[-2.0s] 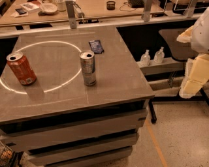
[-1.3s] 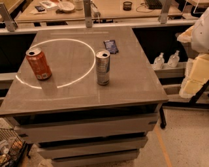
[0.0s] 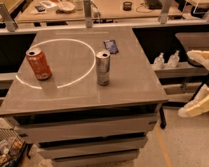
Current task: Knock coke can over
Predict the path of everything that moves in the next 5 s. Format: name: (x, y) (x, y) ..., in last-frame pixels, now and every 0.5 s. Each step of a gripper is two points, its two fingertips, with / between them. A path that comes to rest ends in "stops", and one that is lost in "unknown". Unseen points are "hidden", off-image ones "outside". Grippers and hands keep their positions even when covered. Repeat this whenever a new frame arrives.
robot gripper: (180, 113)/(188, 53) (164, 114)/(175, 59) (157, 114)/(170, 61) (152, 113)/(166, 61) (142, 109)/(157, 62) (131, 104)/(148, 63) (123, 101)/(140, 62) (116, 99)/(133, 61) (109, 96)/(125, 59) (103, 93)/(118, 56) (97, 90)/(110, 54)

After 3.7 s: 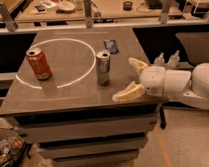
silver and blue Red Bull can: (103, 68) (103, 68) (103, 68) (103, 67) (104, 67) (105, 67) (114, 65) (127, 61) (146, 56) (161, 52) (162, 51)
robot gripper: (114, 98)/(130, 60) (107, 95)/(123, 58) (101, 92)/(115, 56) (97, 88)/(110, 55) (97, 83)/(108, 59) (97, 77)/(106, 63) (105, 72)/(115, 63) (117, 67)/(130, 60) (135, 61)/(151, 56) (149, 56)/(166, 52) (150, 55)/(167, 51)

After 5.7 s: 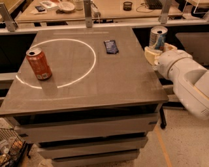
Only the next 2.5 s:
silver and blue Red Bull can: (156, 45) (147, 43) (142, 38) (140, 33) (136, 32) (131, 35)
robot gripper: (146, 50)/(162, 46) (138, 47)/(152, 43) (134, 42)/(147, 38) (132, 36)/(145, 33) (128, 35)/(141, 32) (124, 37)/(136, 34)

